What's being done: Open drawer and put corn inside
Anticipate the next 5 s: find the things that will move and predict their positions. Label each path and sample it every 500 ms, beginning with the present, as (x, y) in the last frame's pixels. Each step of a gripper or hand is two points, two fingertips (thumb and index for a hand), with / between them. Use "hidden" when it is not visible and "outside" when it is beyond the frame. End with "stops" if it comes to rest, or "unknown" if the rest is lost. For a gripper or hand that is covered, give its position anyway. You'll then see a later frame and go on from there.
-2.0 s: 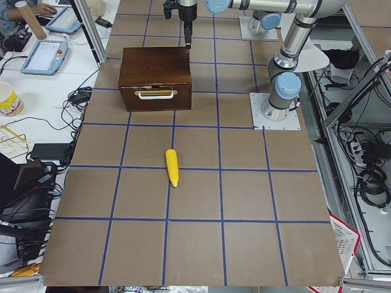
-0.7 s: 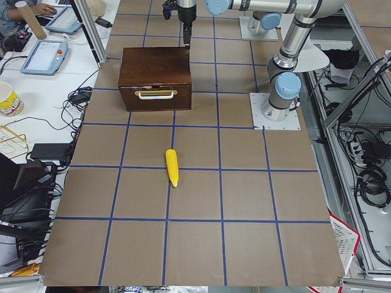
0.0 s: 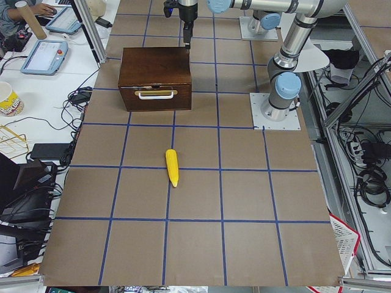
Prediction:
robot's left gripper: (188, 49)/(190, 38) (187, 49)/(189, 38) (182, 50)/(184, 39) (176, 62)/(177, 49) (171, 89)/(171, 74) (163, 109)/(164, 92) (157, 114)/(159, 98) (157, 114)/(157, 97) stops

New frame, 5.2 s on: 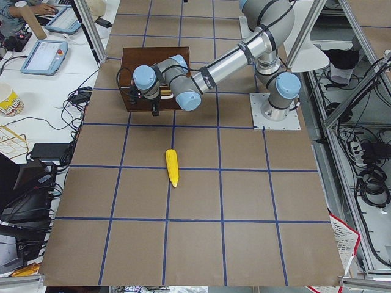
wooden drawer with white handle: (156, 85) (156, 86) (156, 87) (156, 88) (156, 89) (156, 91) (156, 93) (156, 96) (156, 98) (156, 100) (156, 102)
robot's left gripper: (157, 112)/(157, 96) (158, 113)/(157, 97) (158, 114)/(158, 98) (159, 116)/(158, 99) (159, 118)/(159, 102) (160, 120)/(159, 103) (161, 124)/(160, 107) (162, 127)/(160, 110) (162, 128)/(161, 111) (163, 132)/(162, 116) (163, 134)/(162, 117)

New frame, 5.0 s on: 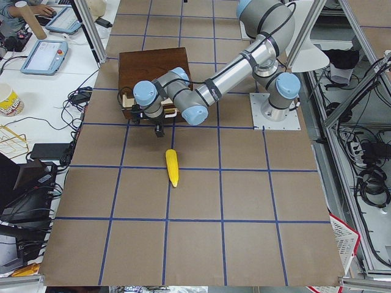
seated person's hand: (50, 15)/(56, 13) (54, 12)/(60, 10) (58, 10)/(64, 7) (61, 7)/(68, 4) (42, 8)/(48, 5) (43, 10)/(50, 8) (47, 12)/(53, 10) (50, 15)/(56, 13) stops
robot's left gripper: (163, 134)/(162, 117) (162, 134)/(162, 117) (162, 135)/(162, 118) (162, 136)/(161, 119) (160, 135)/(159, 118) (162, 138)/(162, 121) (167, 149)/(170, 132) (164, 154)/(171, 138) (167, 155)/(170, 138) (172, 157)/(169, 141) (178, 166)/(171, 150)

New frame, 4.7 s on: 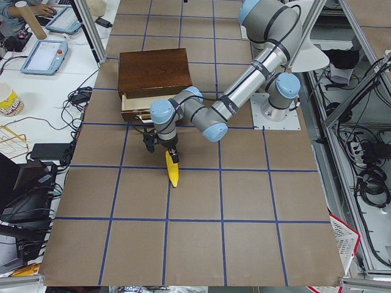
robot's left gripper: (176, 163)/(170, 147) (177, 166)/(169, 151) (175, 165)/(167, 150) (175, 164)/(165, 150) (179, 163)/(164, 153) (180, 166)/(163, 160) (179, 170)/(161, 167) (178, 168)/(160, 169) (176, 164)/(158, 166) (177, 163)/(160, 165) (173, 163)/(163, 164)

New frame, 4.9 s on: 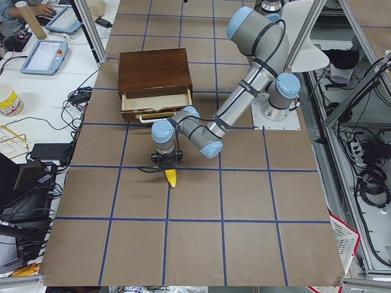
yellow corn cob: (170, 168) (168, 167) (166, 165) (163, 154) (160, 143) (158, 129) (158, 116) (157, 102) (155, 98) (153, 95) (152, 95)
robot's left gripper: (175, 163)/(162, 165) (170, 163)/(164, 163) (168, 161)/(162, 162) (164, 155)/(158, 156) (163, 140)/(157, 139) (166, 126)/(161, 124) (164, 114)/(161, 110) (164, 106)/(163, 102) (163, 103)/(163, 99) (160, 100)/(161, 96) (157, 101)/(158, 97)

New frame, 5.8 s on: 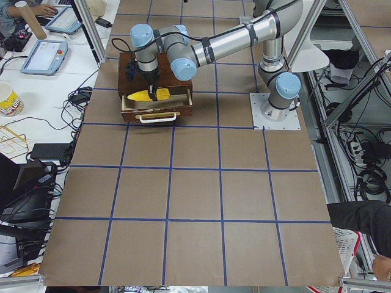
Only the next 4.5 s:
yellow corn cob: (149, 95) (157, 105) stops
passerby's left hand: (373, 261)/(375, 273) (385, 202)/(386, 208) (355, 163)/(356, 169) (323, 127)/(324, 132) (315, 113)/(316, 119) (307, 100)/(308, 105) (304, 86)/(303, 91) (302, 75)/(300, 79) outside outside
robot's left gripper: (156, 101)/(156, 94) (155, 101)/(156, 88) (151, 90)/(153, 77) (154, 64)/(155, 53) (172, 44)/(173, 33) (189, 41)/(190, 29) (177, 41)/(179, 30) (178, 44)/(179, 32) (181, 45)/(182, 33) (182, 44)/(183, 32)

